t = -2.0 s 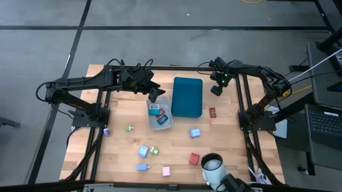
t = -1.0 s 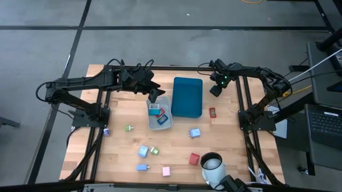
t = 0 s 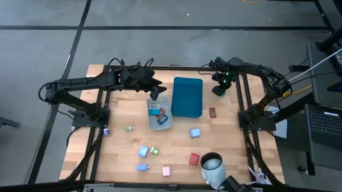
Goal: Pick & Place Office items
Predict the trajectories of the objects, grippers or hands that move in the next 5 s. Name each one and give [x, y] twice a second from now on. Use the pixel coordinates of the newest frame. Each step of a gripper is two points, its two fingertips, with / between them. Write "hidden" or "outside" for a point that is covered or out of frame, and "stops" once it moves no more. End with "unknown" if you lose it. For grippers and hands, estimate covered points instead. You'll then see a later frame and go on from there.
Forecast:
teal eraser: [221, 93] hidden [180, 100] [180, 100] [180, 100] hidden hidden hidden hidden [182, 100] hidden
robot's left gripper: [163, 83]/[167, 89] [161, 76]/[166, 82] [147, 61]/[152, 67] [147, 71]/[152, 77] [150, 74]/[154, 80] [150, 74]/[154, 80] [150, 74]/[154, 80] [150, 74]/[154, 81] [150, 74]/[154, 81] [149, 75]/[153, 81] [149, 76]/[152, 84]
robot's right gripper: [219, 94]/[222, 92] [215, 94]/[218, 91] [193, 91]/[194, 90] [192, 96]/[193, 92] [188, 101]/[187, 95] [185, 102]/[183, 96] [181, 104]/[178, 98] [181, 106]/[178, 101] [181, 104]/[178, 98] [174, 96]/[175, 90] [181, 100]/[182, 93]

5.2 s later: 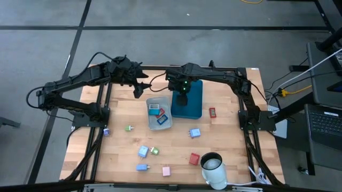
robot's left gripper: [149, 77]/[152, 85] [149, 77]/[152, 86] [149, 77]/[152, 86] [148, 78]/[151, 86] [148, 77]/[151, 85] [146, 72]/[150, 80] [130, 46]/[135, 53] [104, 50]/[110, 56] [104, 52]/[109, 58] [106, 51]/[111, 57] [109, 51]/[114, 58]
robot's right gripper: [181, 101]/[182, 94] [184, 101]/[185, 94] [181, 101]/[183, 94] [184, 104]/[186, 98] [183, 100]/[184, 98] [178, 95]/[178, 94] [165, 93]/[166, 91] [161, 107]/[162, 105] [164, 111]/[165, 109] [158, 96]/[161, 91] [206, 91]/[212, 85]

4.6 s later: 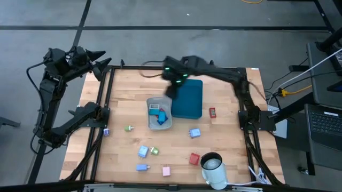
red eraser: [213, 113] [213, 113] [213, 113] [213, 113] [213, 113] [214, 113] [211, 109] [209, 94] [190, 84] [175, 94] [159, 105]
robot's left gripper: [107, 51]/[112, 58] [109, 51]/[114, 58] [111, 53]/[115, 59] [111, 55]/[116, 61] [112, 56]/[117, 62] [112, 56]/[117, 62] [113, 56]/[117, 62] [112, 56]/[117, 62] [114, 55]/[118, 62] stops
robot's right gripper: [169, 92]/[172, 87] [211, 96]/[218, 91] [212, 112]/[220, 110] [210, 114]/[218, 112] [210, 114]/[218, 113] [213, 113]/[218, 113] [209, 109]/[213, 109] [212, 94]/[216, 94] [185, 83]/[188, 83] [161, 95]/[163, 94] [153, 109]/[156, 108]

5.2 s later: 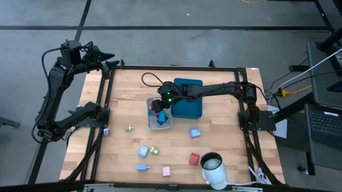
red eraser: [153, 109] [153, 113] [154, 118] stops
robot's left gripper: [115, 55]/[119, 61] [115, 55]/[119, 61] [116, 60]/[120, 66] [121, 75]/[124, 80] [139, 90]/[143, 94] [135, 116]/[138, 123] [127, 126]/[128, 134] [124, 123]/[125, 132] [129, 124]/[130, 133] [126, 127]/[127, 134] [128, 128]/[129, 132]
robot's right gripper: [152, 109]/[156, 108] [150, 109]/[155, 108] [146, 107]/[150, 106] [150, 79]/[145, 75] [180, 53]/[168, 43] [178, 58]/[167, 51] [176, 61]/[165, 54] [174, 75]/[162, 65] [171, 78]/[161, 68] [171, 78]/[161, 69] [169, 75]/[160, 65]

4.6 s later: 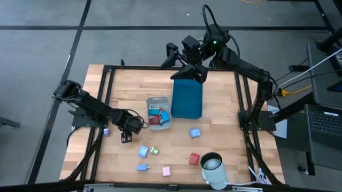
green charger plug: hidden hidden [152, 95] [171, 74] [187, 75] [192, 80] [191, 90] [191, 99] [190, 103] stops
robot's left gripper: [126, 127]/[127, 133] [132, 127]/[134, 130] [150, 103]/[152, 106] [171, 73]/[173, 77] [194, 74]/[195, 77] [191, 83]/[192, 86] [192, 80]/[193, 87] [192, 79]/[194, 88] [169, 88]/[170, 98] [151, 111]/[150, 122] [156, 140]/[153, 150]
robot's right gripper: [171, 78]/[160, 68] [173, 73]/[163, 63] [206, 60]/[205, 49] [216, 69]/[219, 60] [221, 80]/[225, 74] [222, 79]/[226, 73] [221, 79]/[226, 73] [221, 79]/[226, 73] [221, 79]/[225, 73] [219, 80]/[222, 72] [219, 79]/[221, 72]

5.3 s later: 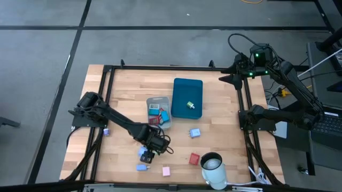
green charger plug: hidden hidden hidden hidden [183, 71] [191, 71] [191, 73] [192, 82] [192, 91] stops
robot's left gripper: [157, 145]/[154, 155] [156, 147]/[153, 156] [158, 148]/[157, 153] [175, 118]/[176, 123] [185, 69]/[188, 73] [193, 70]/[196, 72] [193, 72]/[195, 75] [193, 71]/[197, 75] [194, 76]/[199, 83] [158, 100]/[159, 110] [141, 114]/[149, 120]
robot's right gripper: [219, 79]/[221, 73] [219, 79]/[221, 72] [218, 79]/[221, 72] [217, 72]/[218, 65] stops

